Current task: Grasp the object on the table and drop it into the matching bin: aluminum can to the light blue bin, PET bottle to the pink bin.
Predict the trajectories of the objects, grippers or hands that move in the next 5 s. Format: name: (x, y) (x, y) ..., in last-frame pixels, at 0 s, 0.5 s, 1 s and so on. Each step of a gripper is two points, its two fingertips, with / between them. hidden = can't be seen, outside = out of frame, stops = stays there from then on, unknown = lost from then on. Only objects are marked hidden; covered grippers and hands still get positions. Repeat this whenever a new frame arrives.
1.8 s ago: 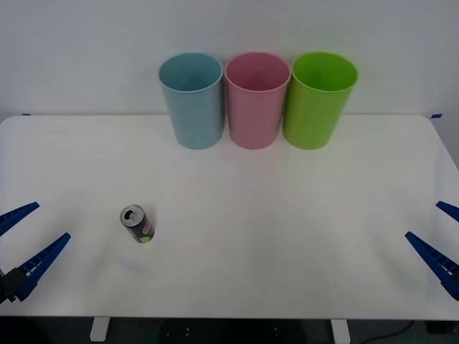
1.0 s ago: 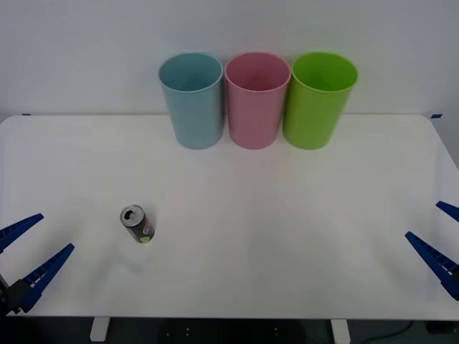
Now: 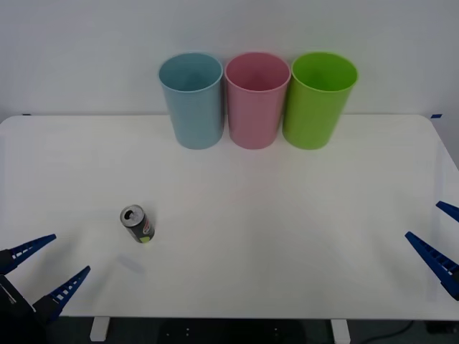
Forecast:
black aluminum soda can: (138, 224) (138, 224) (138, 224) (138, 224) (138, 224) (138, 224) (137, 224) (134, 225) (131, 225) (121, 214) (105, 190)
robot's left gripper: (86, 266)/(54, 238) (102, 265)/(71, 239) (120, 256)/(89, 232) (134, 247)/(103, 225) (146, 238)/(114, 217) (155, 230)/(123, 211) (160, 226)/(128, 207) (153, 222)/(135, 211) (144, 218)/(142, 217) (129, 212)/(127, 211) (104, 193)/(102, 192)

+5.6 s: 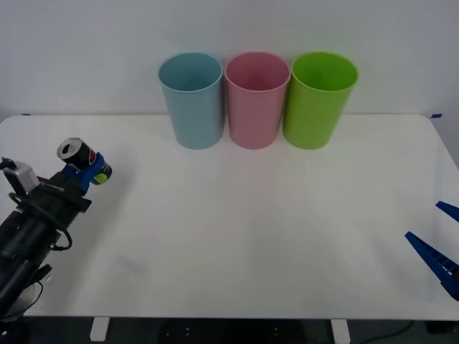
black aluminum soda can: (85, 161) (97, 113) (110, 65) (134, 38) (158, 26) (164, 22) (170, 22) (175, 23) (187, 69) hidden hidden
robot's left gripper: (95, 147)/(93, 146) (102, 95)/(100, 95) (118, 50)/(116, 50) (141, 29)/(139, 30) (165, 21)/(163, 21) (172, 16)/(169, 16) (176, 17)/(174, 17) (183, 18)/(181, 18) (195, 17)/(172, 16) (203, 19)/(165, 19) (184, 36)/(151, 34)

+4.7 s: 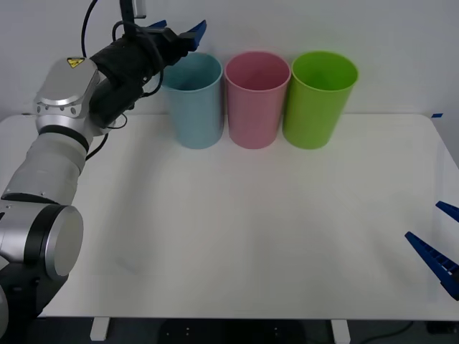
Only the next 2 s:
robot's left gripper: (201, 22)/(165, 22) (174, 44)/(142, 42) (144, 82)/(114, 73) (109, 123)/(80, 104) (76, 160)/(46, 135)

